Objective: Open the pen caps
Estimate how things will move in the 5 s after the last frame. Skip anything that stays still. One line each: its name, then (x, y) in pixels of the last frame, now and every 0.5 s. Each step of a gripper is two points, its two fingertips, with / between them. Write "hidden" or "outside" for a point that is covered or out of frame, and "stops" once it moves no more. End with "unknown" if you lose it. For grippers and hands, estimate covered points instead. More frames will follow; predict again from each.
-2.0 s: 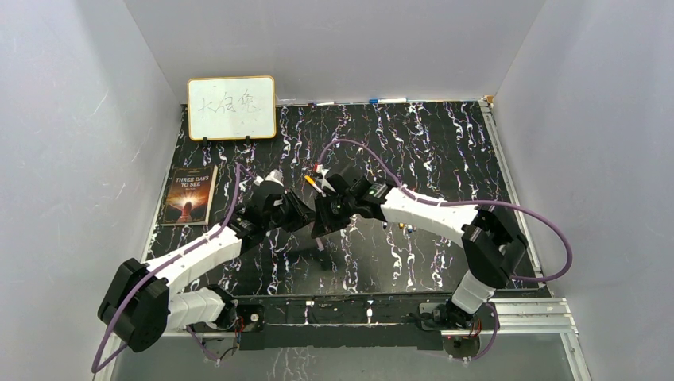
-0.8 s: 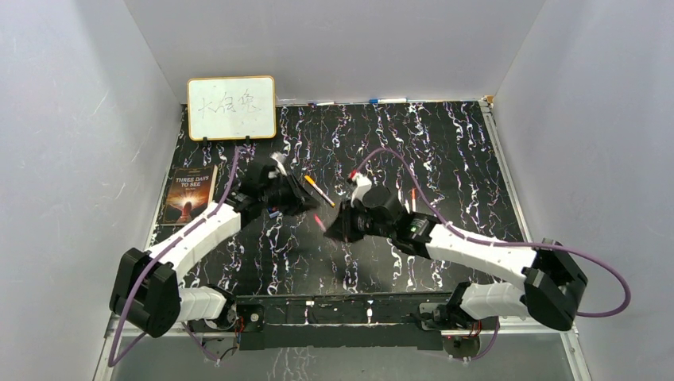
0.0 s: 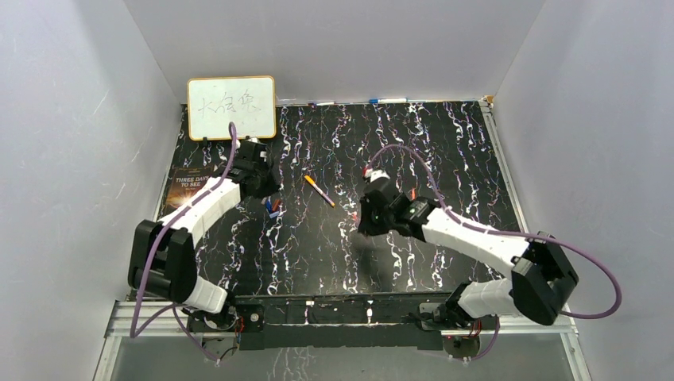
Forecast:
pink pen body: (363, 225) (377, 209) stops
white pen body with yellow end: (321, 193) (321, 193) (321, 193) (321, 192) (319, 192) (319, 194) (325, 197) (339, 209) (337, 219) stops
yellow pen cap: (310, 180) (310, 180) (310, 180) (309, 179) (307, 178) hidden hidden (326, 188) (325, 200) hidden (327, 204)
robot's left gripper: (274, 191)/(277, 190) (276, 208)/(278, 207) (274, 208)/(283, 206) (268, 197)/(284, 191) (258, 198)/(286, 187) (258, 205)/(285, 194) (278, 213)/(301, 199) (311, 209)/(326, 192) (320, 209)/(336, 193) (329, 197)/(331, 195) (330, 198)/(332, 197)
robot's right gripper: (360, 229)/(363, 229) (376, 210)/(379, 210) (368, 210)/(384, 209) (336, 184)/(352, 181) (319, 196)/(334, 191) (316, 195)/(324, 191) (338, 211)/(340, 210) (336, 215)/(337, 215) (333, 215)/(335, 215) (335, 218)/(336, 218) (328, 219)/(337, 218)

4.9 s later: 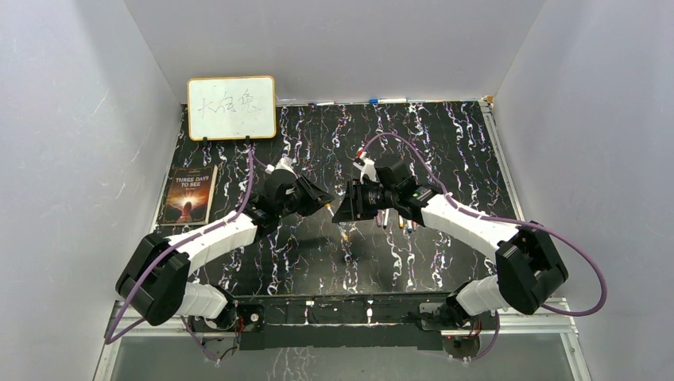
white pen body with yellow end: (337, 222) (337, 226) (335, 249) (346, 257) (359, 232) (372, 215) stops
yellow pen cap: (326, 204) (327, 205) (319, 192) (303, 178) (297, 194) (292, 210) (289, 215) stops
robot's left gripper: (330, 197)/(332, 196) (331, 199)/(332, 198) (323, 185)/(325, 183) (308, 170)/(309, 168) (300, 193)/(302, 192) (292, 211)/(295, 211) (289, 214)/(297, 212) (278, 198)/(305, 191) (249, 185)/(279, 176) (235, 199)/(265, 190) (228, 204)/(257, 201)
robot's right gripper: (333, 219)/(339, 219) (325, 226)/(327, 226) (326, 255)/(328, 254) (336, 262)/(339, 261) (352, 224)/(354, 224) (374, 211)/(377, 211) (369, 208)/(375, 207) (365, 199)/(386, 197) (378, 189)/(409, 186) (416, 183)/(448, 188) (432, 186)/(463, 196)

